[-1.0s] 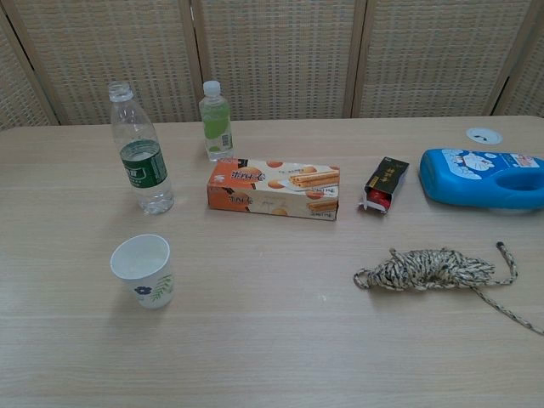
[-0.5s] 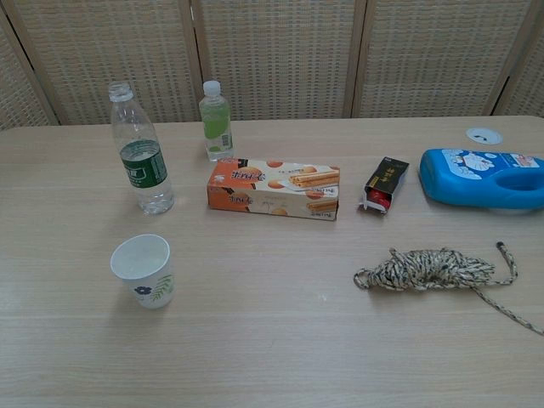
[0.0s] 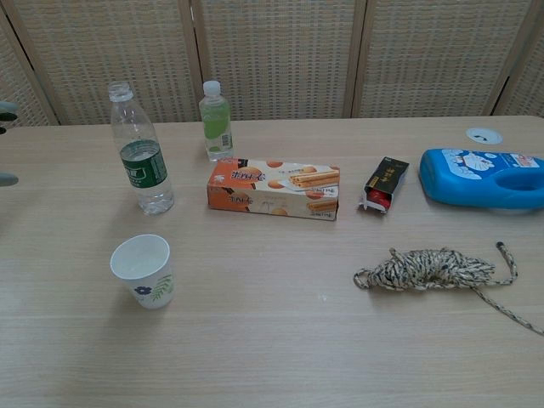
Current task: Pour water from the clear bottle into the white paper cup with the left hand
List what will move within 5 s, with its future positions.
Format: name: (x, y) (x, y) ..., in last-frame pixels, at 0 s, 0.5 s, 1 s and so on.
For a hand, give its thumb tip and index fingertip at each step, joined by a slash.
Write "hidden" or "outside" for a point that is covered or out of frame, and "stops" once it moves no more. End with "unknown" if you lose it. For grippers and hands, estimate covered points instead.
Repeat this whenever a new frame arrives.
clear water bottle with dark green label: (141, 155) (141, 155) (144, 155) (144, 154) (131, 141) (88, 135) (33, 167) (28, 202) (45, 214) (57, 218) (61, 217)
left five-fingered robot hand: (16, 179)/(16, 107) (116, 173)/(109, 120) (153, 162)/(139, 125) (163, 148)/(154, 129) (150, 130)/(147, 118) (109, 134)/(116, 120) (54, 182)/(74, 164) (44, 227)/(68, 208) (61, 241)/(87, 220) (73, 247)/(98, 227) (76, 245)/(102, 227)

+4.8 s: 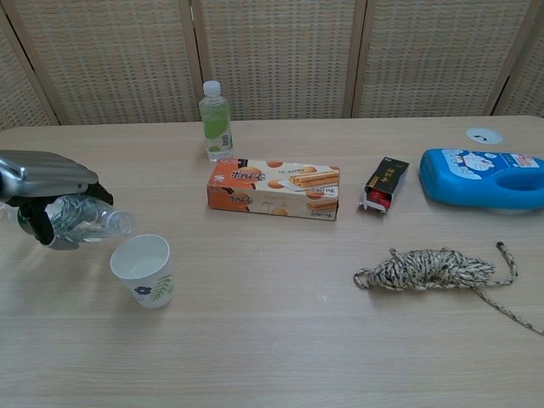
clear water bottle with dark green label: (61, 218) (60, 215) (61, 213) (63, 207) (65, 170) (87, 131) (104, 148) (115, 169) (114, 177) stops
left five-fingered robot hand: (77, 247)/(102, 228) (75, 242)/(101, 225) (75, 240)/(103, 223) (82, 234)/(106, 212) (90, 187)/(107, 165) (109, 127)/(114, 112) (125, 139)/(126, 125) (136, 160)/(134, 140) (141, 171)/(128, 127) (93, 158)/(79, 89) outside

